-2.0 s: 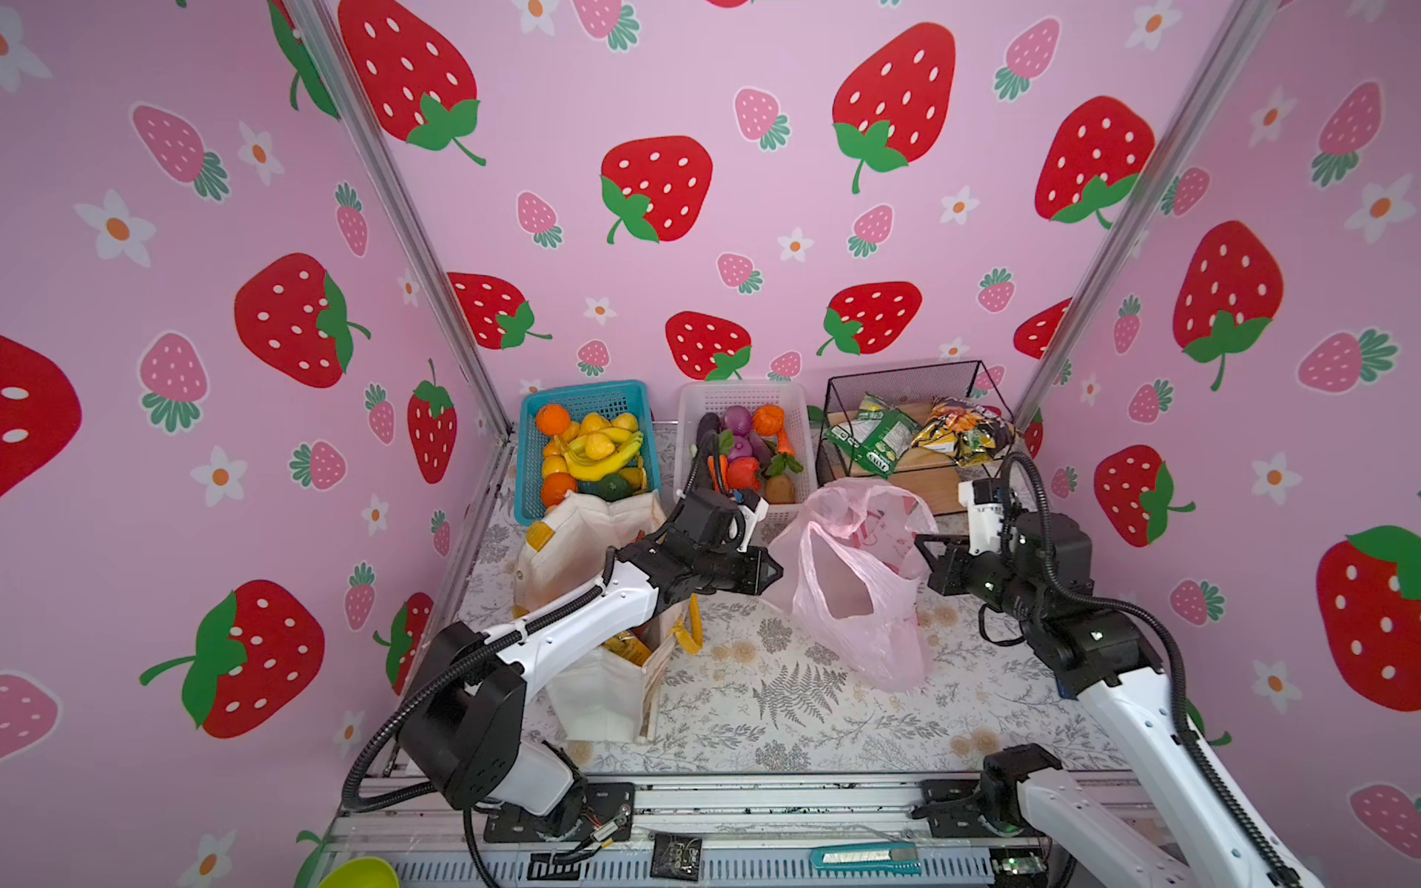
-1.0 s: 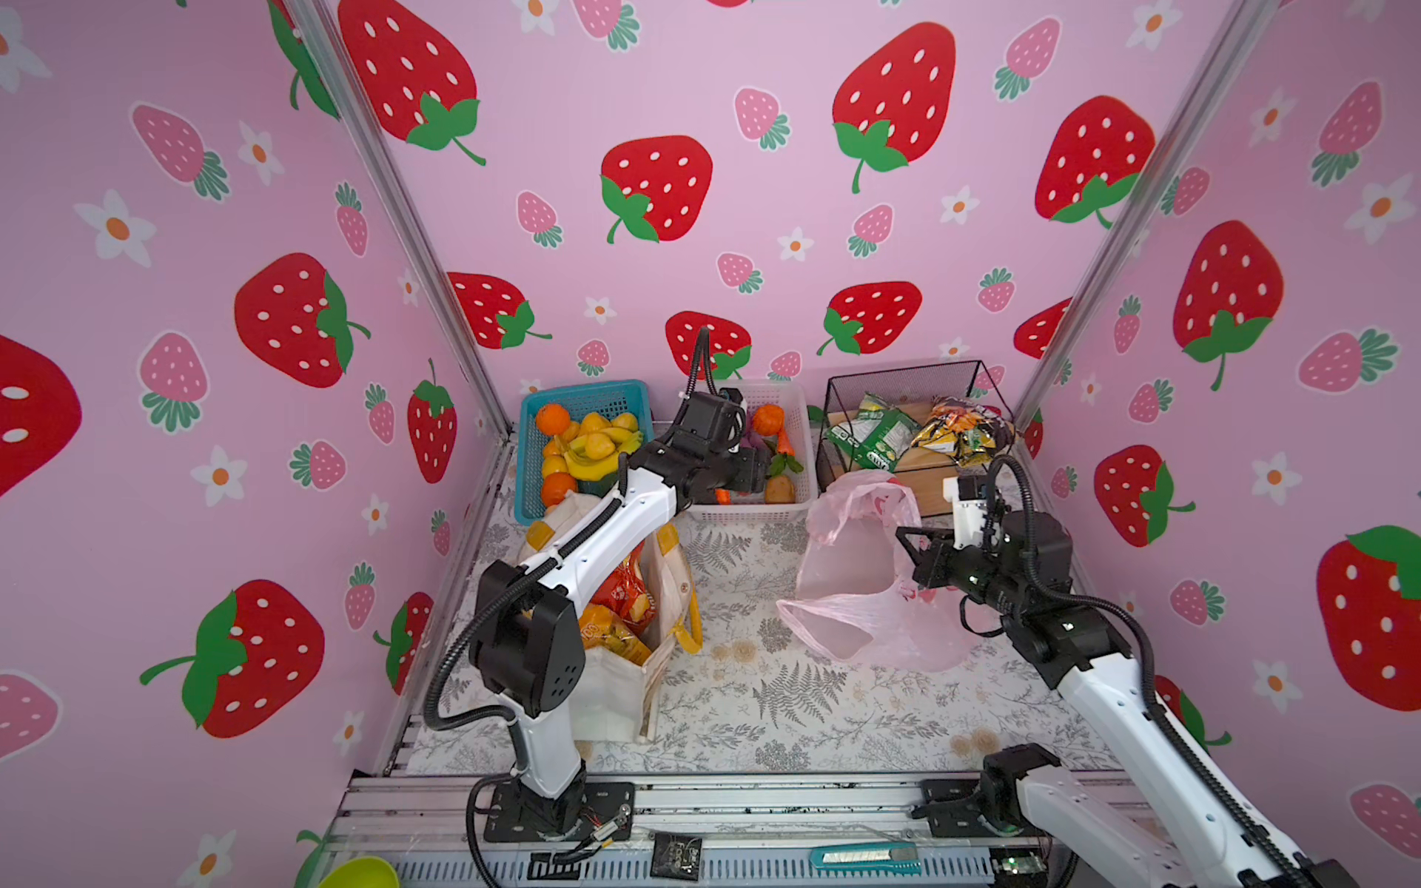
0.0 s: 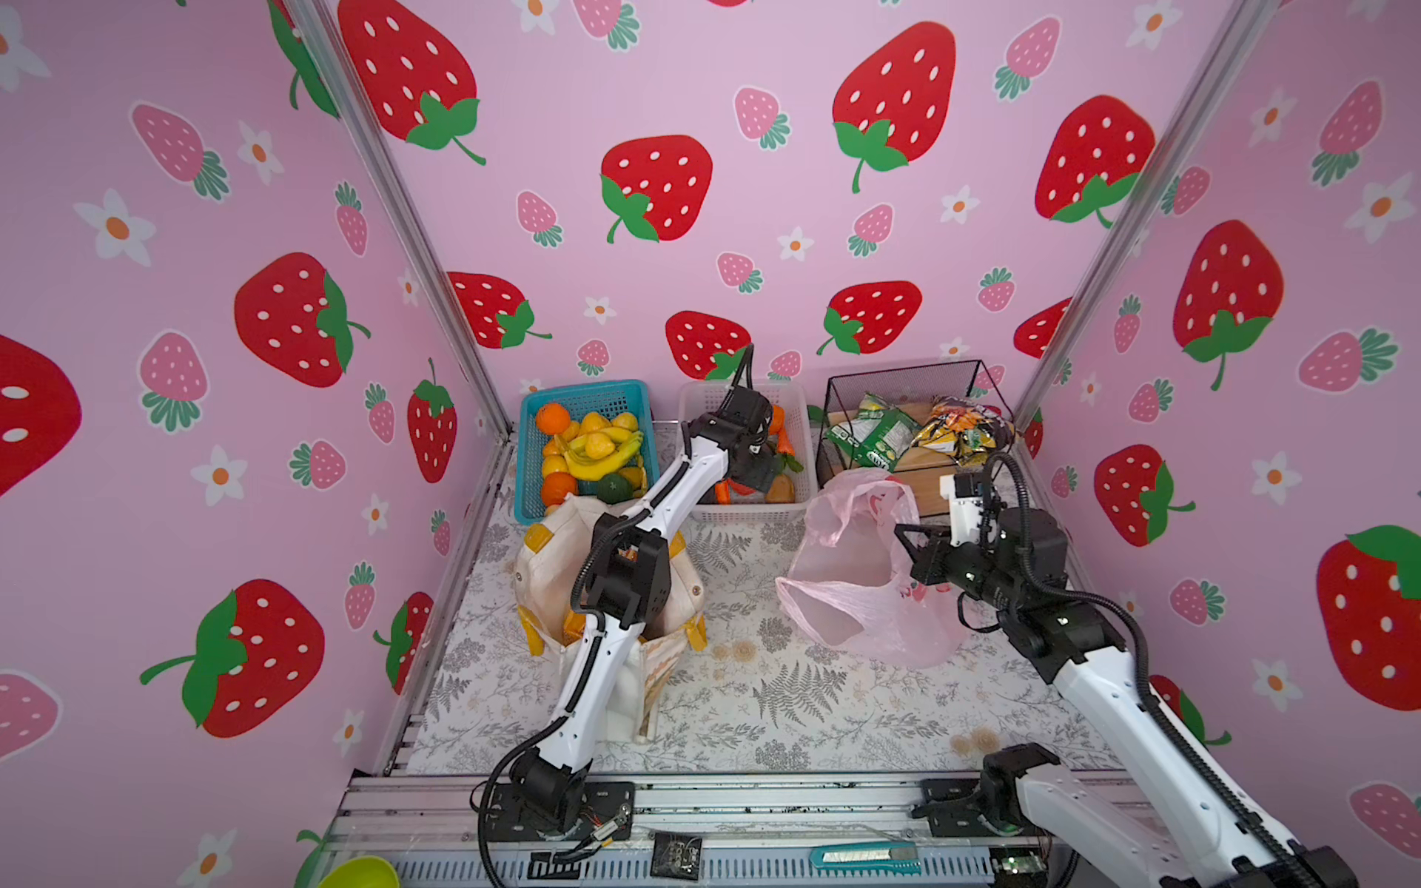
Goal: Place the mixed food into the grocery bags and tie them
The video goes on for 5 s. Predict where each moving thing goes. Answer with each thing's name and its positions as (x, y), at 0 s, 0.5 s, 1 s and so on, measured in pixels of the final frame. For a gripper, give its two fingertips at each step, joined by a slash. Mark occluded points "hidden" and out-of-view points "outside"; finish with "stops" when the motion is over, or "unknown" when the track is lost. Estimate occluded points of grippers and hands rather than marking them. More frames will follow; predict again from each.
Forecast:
red tomato: (744, 477) hidden hidden (763, 469) (786, 558) (848, 577) (833, 566) (842, 579) (859, 573) (875, 566) (876, 565)
robot's left gripper: (732, 466)/(769, 480) (733, 470)/(767, 489) (738, 465)/(765, 479) (743, 449)/(777, 462) (757, 581)/(786, 602) (829, 579)/(856, 596) (815, 560)/(848, 568) (798, 563)/(843, 576) (771, 539)/(814, 557) (714, 475)/(747, 481) (719, 466)/(741, 471)
robot's right gripper: (896, 527)/(896, 527) (891, 529)/(891, 529) (892, 527)/(892, 527) (897, 526)/(897, 526) (885, 527)/(885, 527) (878, 533)/(878, 533) (863, 548)/(863, 548) (864, 547)/(864, 547) (896, 539)/(896, 539) stops

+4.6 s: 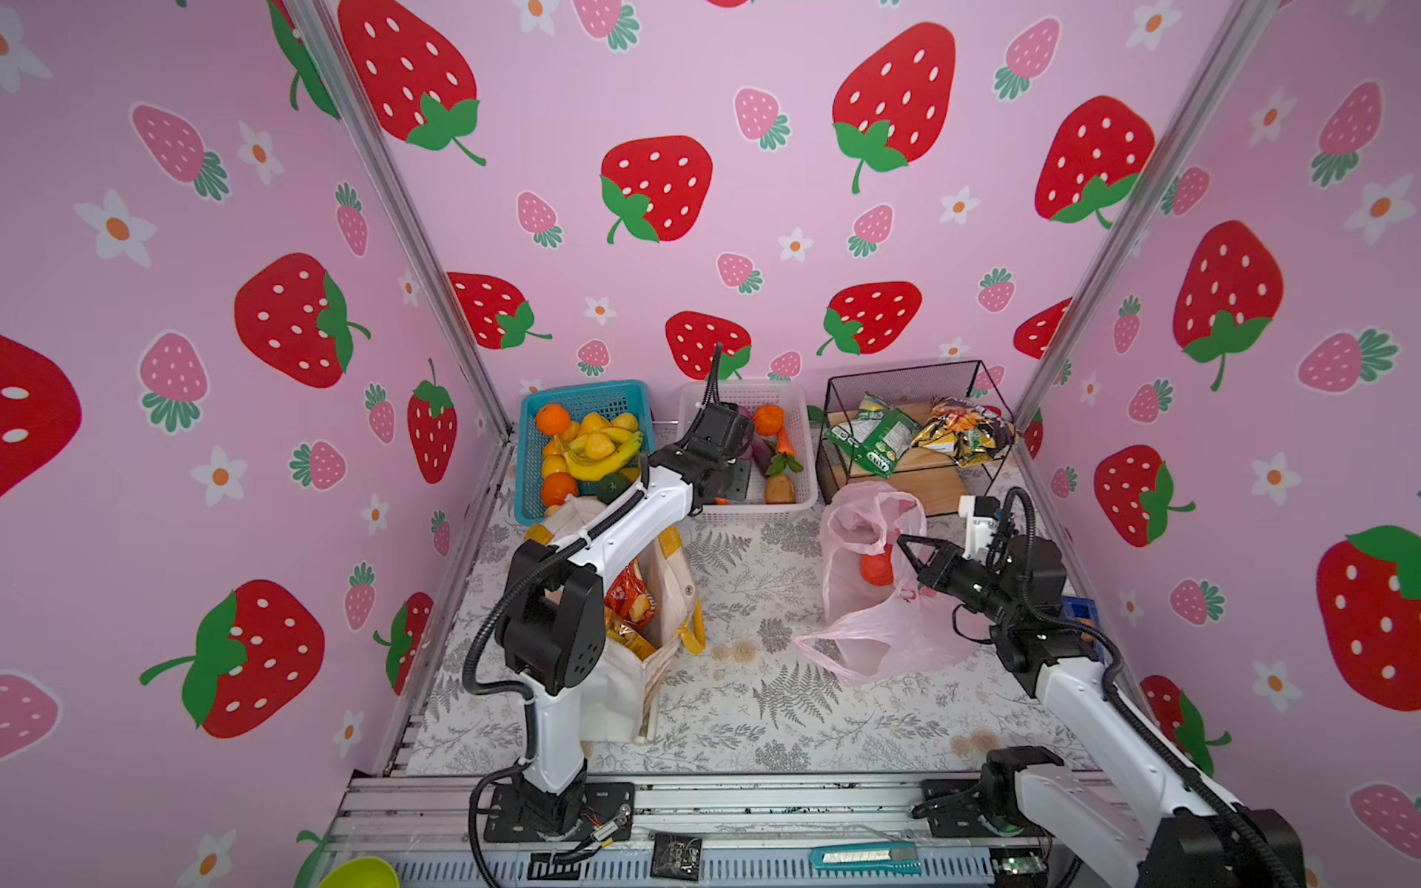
orange carrot with green top: (719, 471) (720, 472) (721, 472) (721, 473) (724, 464) (752, 492) (797, 564) (828, 588) (842, 590) (851, 586) (858, 583)
robot's left gripper: (713, 473)/(741, 478) (718, 468)/(740, 473) (714, 476)/(734, 481) (719, 481)/(736, 485) (718, 451)/(731, 453) (748, 484)/(762, 488) (781, 596)/(790, 609) (808, 613)/(814, 628) (858, 576)/(869, 585) (852, 564)/(870, 565) (830, 569)/(859, 573)

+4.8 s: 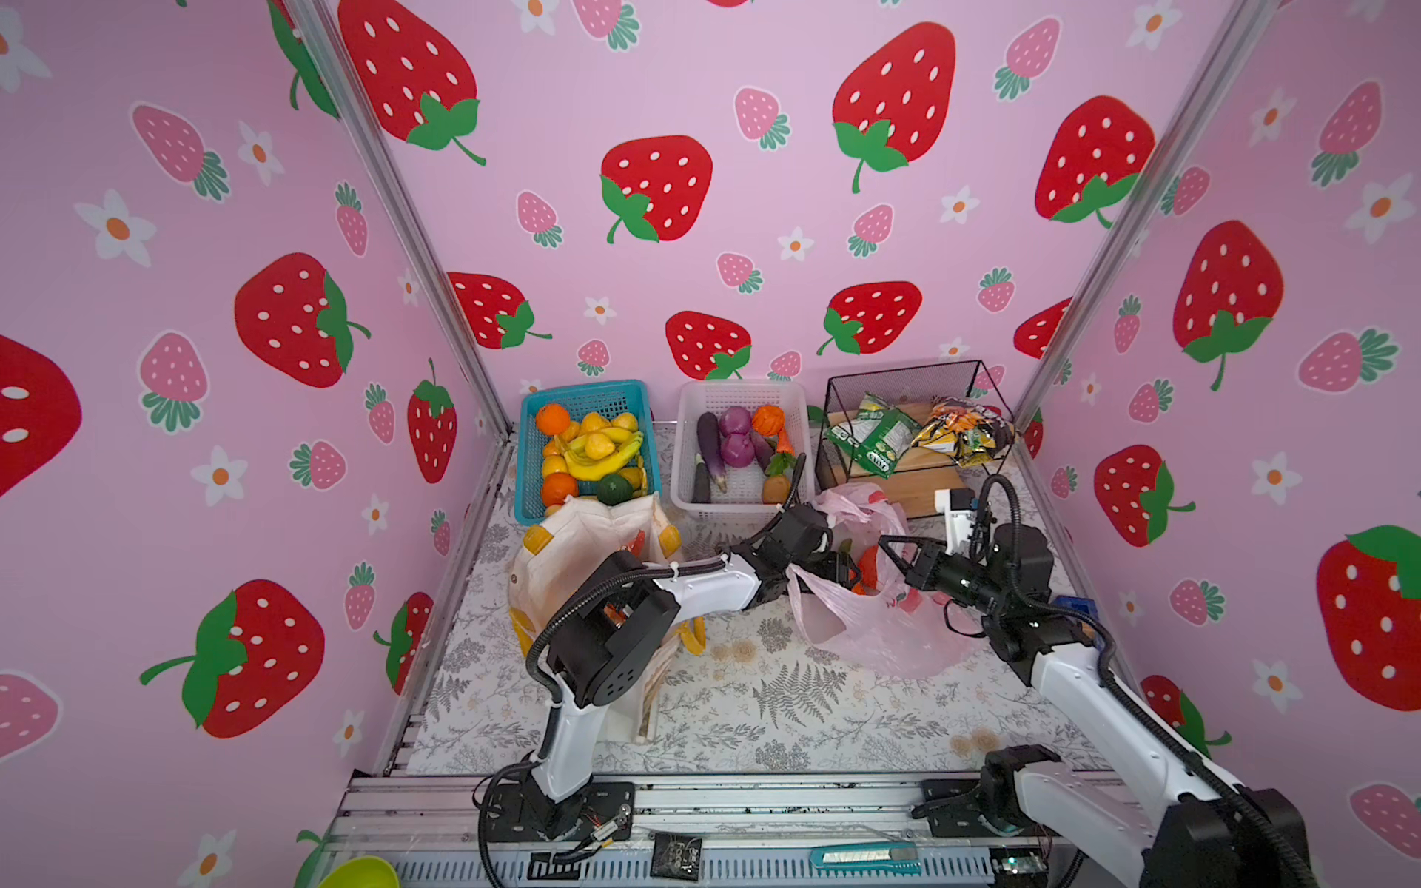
brown potato: (777, 488) (777, 488) (777, 488) (777, 488) hidden hidden (773, 462) (781, 512) (807, 577) hidden hidden
robot's left gripper: (835, 575)/(861, 576) (814, 551)/(841, 562) (755, 496)/(788, 503) (756, 483)/(793, 487) (768, 484)/(804, 489) (771, 494)/(794, 498) (763, 464)/(787, 468) (758, 480)/(785, 485) (774, 586)/(799, 600) (845, 582)/(870, 594) (831, 573)/(865, 579)
robot's right gripper: (879, 539)/(879, 539) (907, 530)/(907, 530) (907, 533)/(907, 533) (905, 534)/(905, 534) (903, 535)/(903, 535) (902, 538)/(902, 538) (901, 538)/(901, 538) (900, 535)/(900, 535) (894, 534)/(894, 534) stops

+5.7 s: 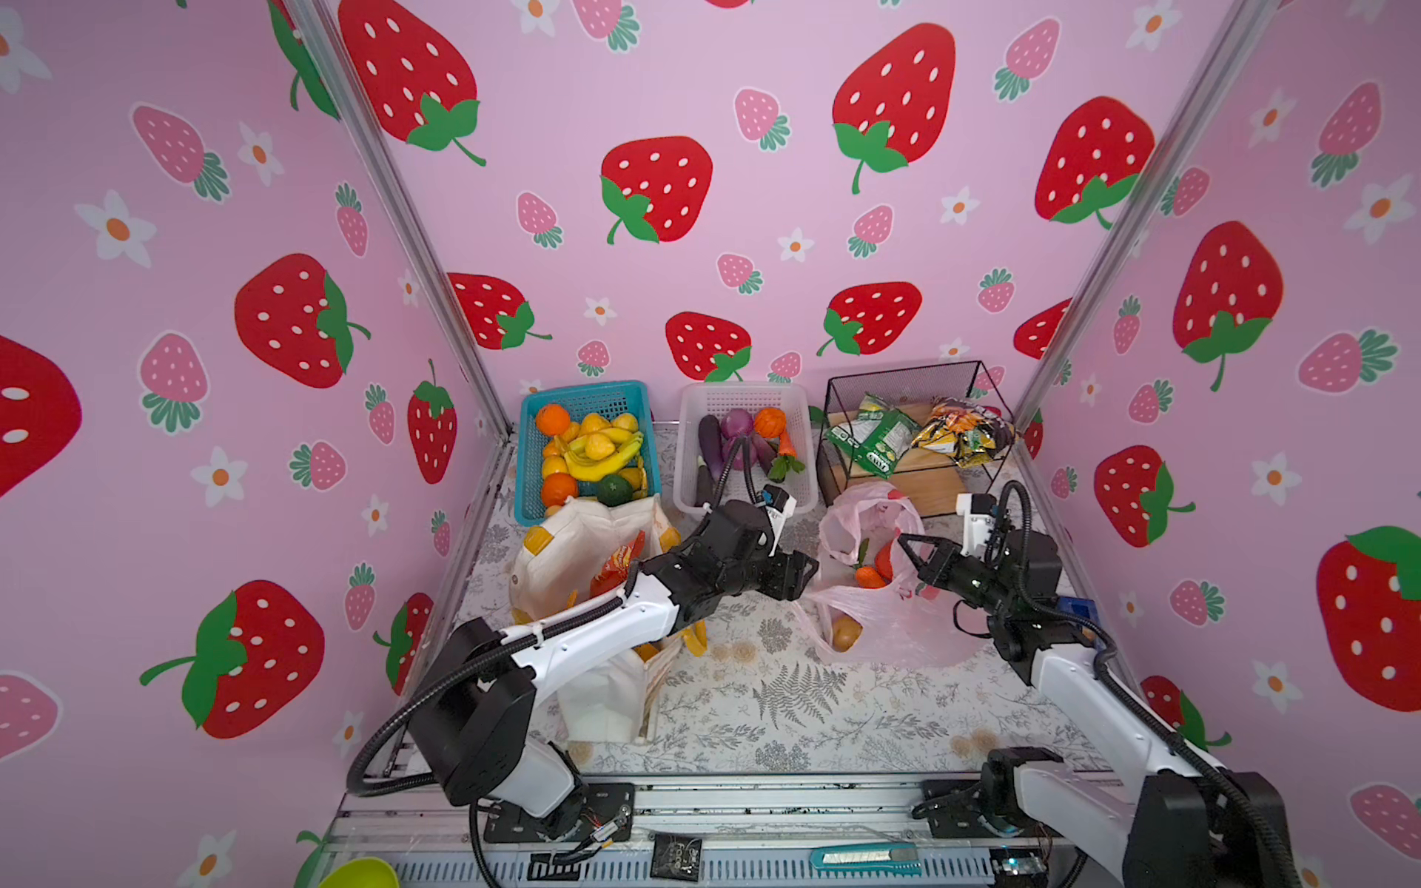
long dark eggplant: (704, 480) (704, 480) (704, 480) (704, 480) (704, 475) (709, 470) (736, 510) (776, 578) (795, 590) (824, 594) (850, 562)
robot's left gripper: (782, 553)/(816, 566) (719, 464)/(752, 472) (708, 474)/(730, 482) (696, 490)/(717, 498) (701, 489)/(716, 494) (699, 445)/(716, 449) (742, 497)/(760, 503) (764, 580)/(777, 595) (773, 591)/(782, 608) (821, 602)/(829, 619) (854, 556)/(869, 565)

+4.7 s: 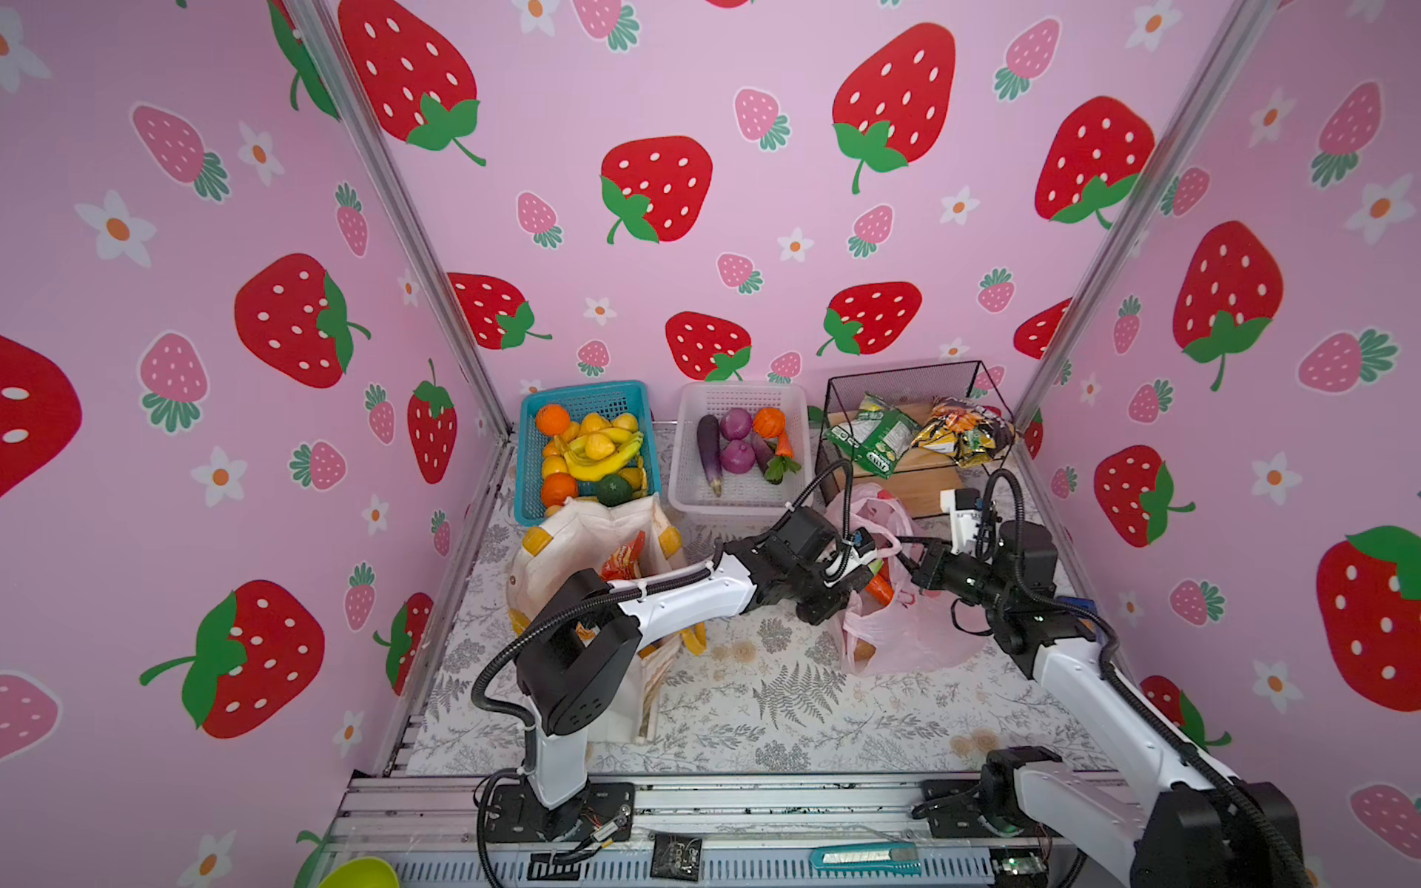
pink plastic bag: (901, 588) (888, 588) (887, 588) (885, 587) (884, 586) (884, 585) (884, 583) stops
red tomato: (888, 571) (886, 568) (886, 569) (886, 570) (886, 571) (880, 574) (868, 579) (859, 583) stops
long dark eggplant: (846, 584) (853, 551) (856, 561) (858, 571) (861, 582) (869, 587) (878, 594) (886, 599) hidden hidden hidden
robot's left gripper: (839, 589)/(849, 604) (855, 545)/(871, 552) (849, 563)/(881, 571) (817, 579)/(847, 590) (807, 597)/(828, 603) (834, 590)/(835, 590) (862, 597)/(862, 597) (809, 572)/(823, 577) (735, 505)/(767, 511) (715, 464)/(748, 470) (740, 468)/(773, 474)
robot's right gripper: (888, 539)/(888, 539) (883, 544)/(883, 544) (889, 539)/(889, 539) (894, 537)/(894, 537) (894, 538)/(894, 538) (906, 536)/(906, 536) (936, 516)/(936, 516) (930, 521)/(930, 521) (922, 520)/(922, 520) stops

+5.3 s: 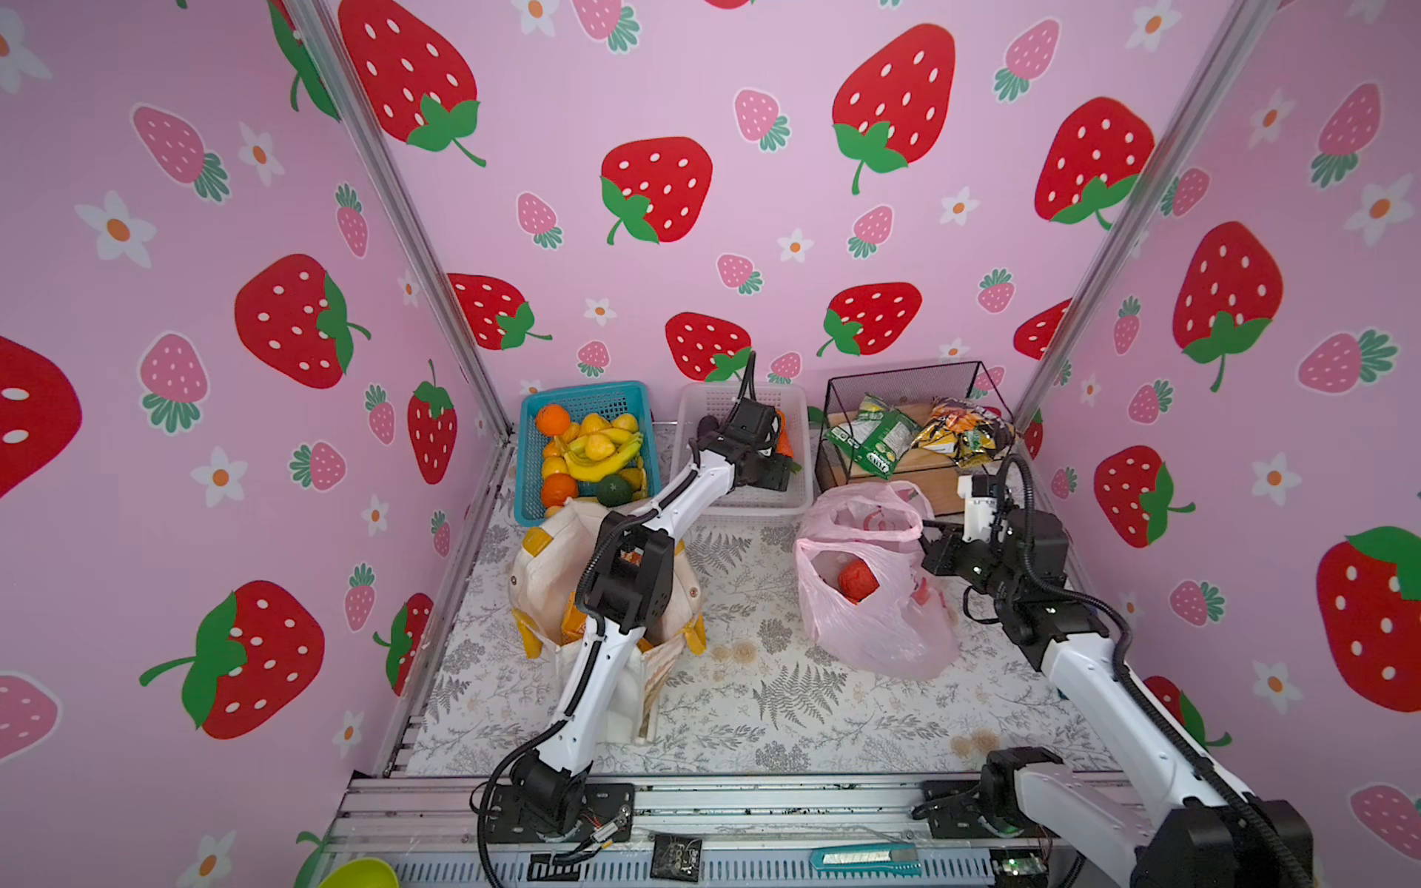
purple onion: hidden hidden (738, 458) (742, 460) hidden (766, 489) (801, 568) (844, 570) (839, 577) (830, 584) hidden
robot's left gripper: (755, 469)/(788, 475) (730, 454)/(764, 460) (724, 451)/(759, 457) (729, 461)/(759, 467) (726, 433)/(760, 438) (748, 512)/(785, 525) (786, 581)/(821, 606) (840, 571)/(872, 597) (821, 582)/(854, 606) (802, 574)/(841, 604) (774, 563)/(811, 583)

